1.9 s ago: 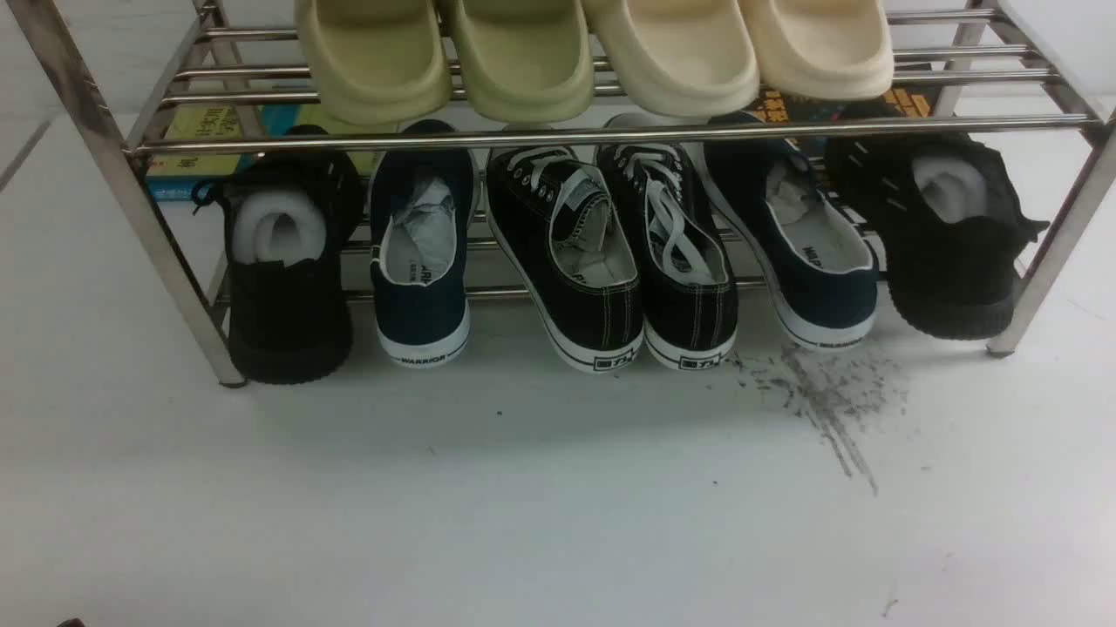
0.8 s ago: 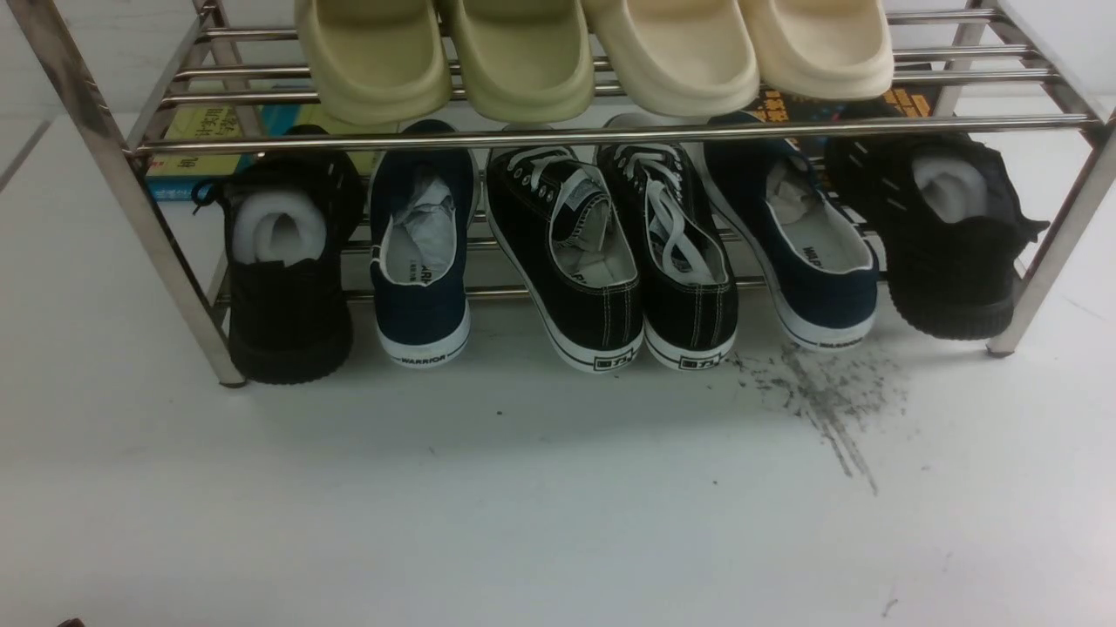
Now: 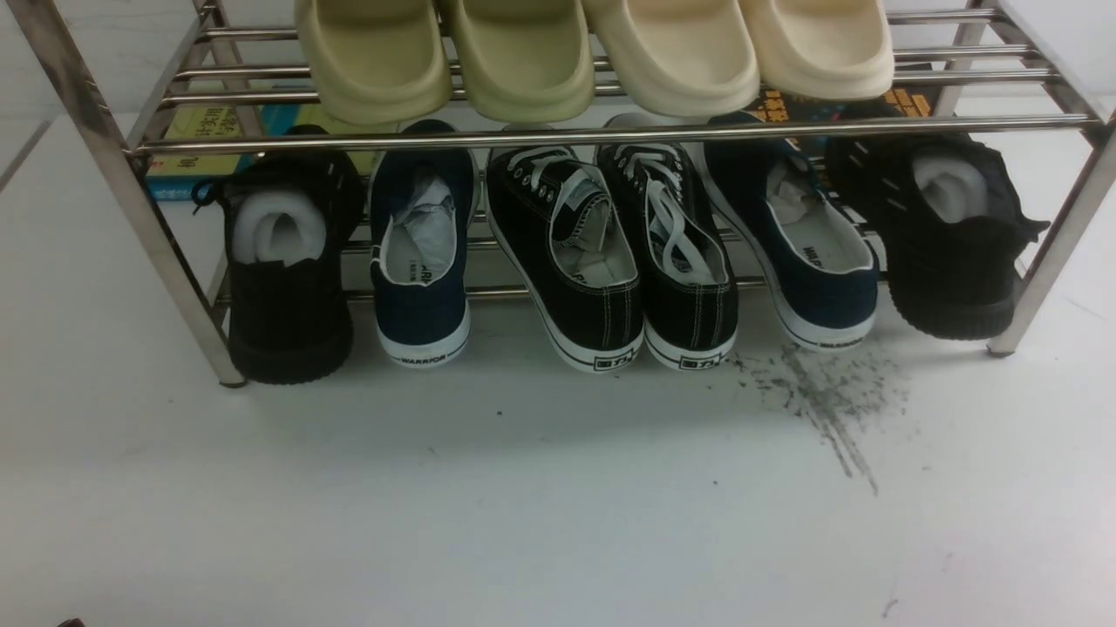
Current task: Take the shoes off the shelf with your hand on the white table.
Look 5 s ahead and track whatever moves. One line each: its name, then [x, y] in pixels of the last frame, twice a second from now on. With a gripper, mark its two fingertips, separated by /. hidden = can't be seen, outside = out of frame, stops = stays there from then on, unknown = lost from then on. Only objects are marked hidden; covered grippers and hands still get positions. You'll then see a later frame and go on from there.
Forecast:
navy slip-on shoe: [793, 235] [793, 235] [793, 235] [793, 235] [793, 235] [794, 235] [819, 238] [908, 278] [907, 424] [899, 538] [858, 531]
robot's right gripper: outside outside [1074, 440]/[1080, 441] [814, 282]/[859, 262] [760, 283]/[803, 257] [779, 271]/[819, 247] [795, 273]/[801, 270] [935, 280]/[941, 278] [1046, 495]/[1052, 493] [945, 622]/[950, 622] outside

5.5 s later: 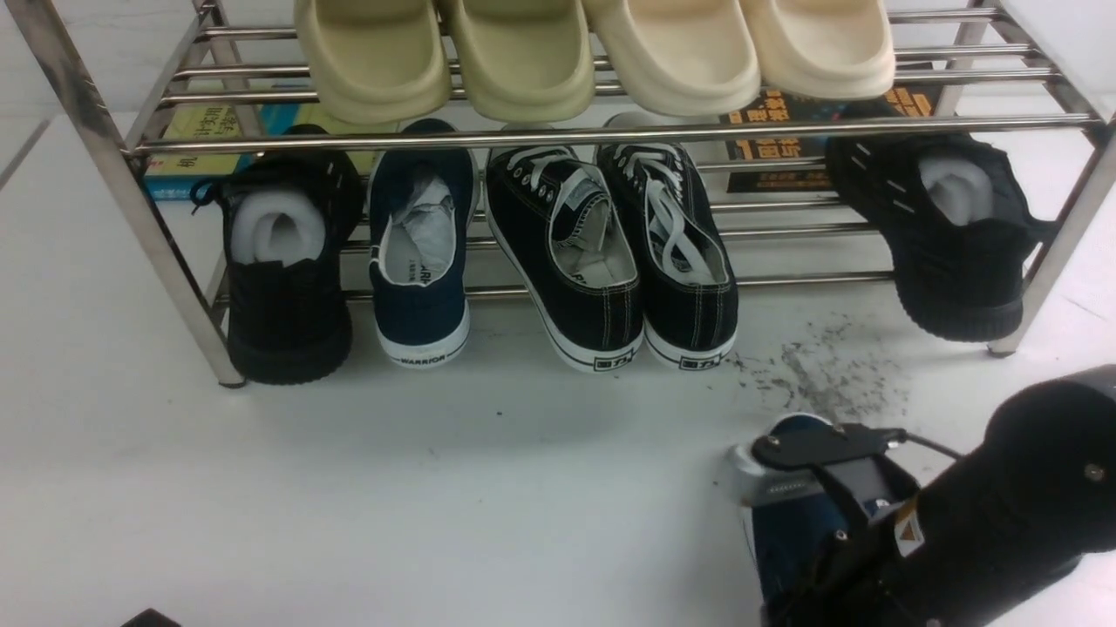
navy slip-on shoe: [420, 246] [420, 246] [420, 246] [420, 246] [419, 247] [418, 251] [412, 284] [425, 371] hidden [623, 547] [625, 539]
robot's left gripper: outside [143, 611]/[147, 593] [122, 484]/[122, 484] [409, 338]/[423, 337] [410, 260]/[469, 265] [426, 261]/[476, 268] [438, 287]/[445, 287] [469, 355]/[478, 355] outside outside outside
robot's right gripper: outside [879, 553]/[940, 503] [1036, 428]/[1039, 425] [1052, 425]/[1055, 423] [1050, 423]/[1055, 419] [1042, 417]/[1051, 409] [1041, 417]/[1051, 407] [1064, 403]/[1078, 391] outside outside outside

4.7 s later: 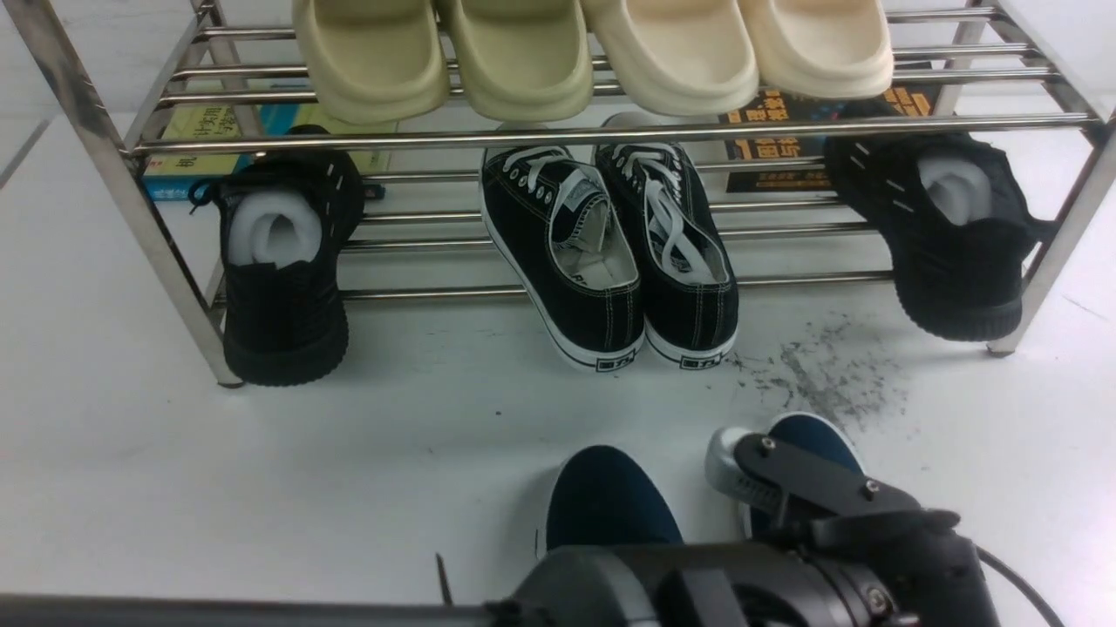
robot's left gripper: outside outside [758, 455]/[838, 490] [726, 300]/[727, 301] [711, 274]/[712, 274] [692, 238]/[697, 239] [681, 214]/[686, 215] [580, 111]/[585, 112] [282, 370]/[286, 371] [435, 492]/[439, 493] [405, 489]/[412, 490]
robot's right gripper: outside outside outside outside [1096, 485]/[1097, 484] [1092, 528]/[1094, 526] outside outside stops

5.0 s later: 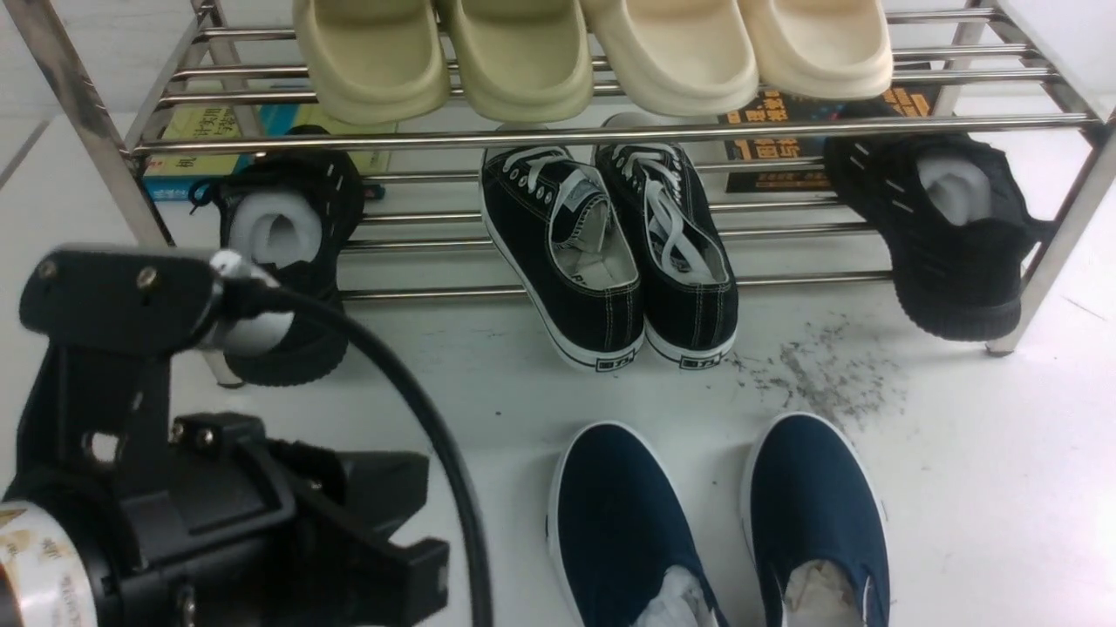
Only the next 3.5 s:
robot's left gripper: [417, 476]/[424, 478] [195, 605]/[202, 604] outside outside stops

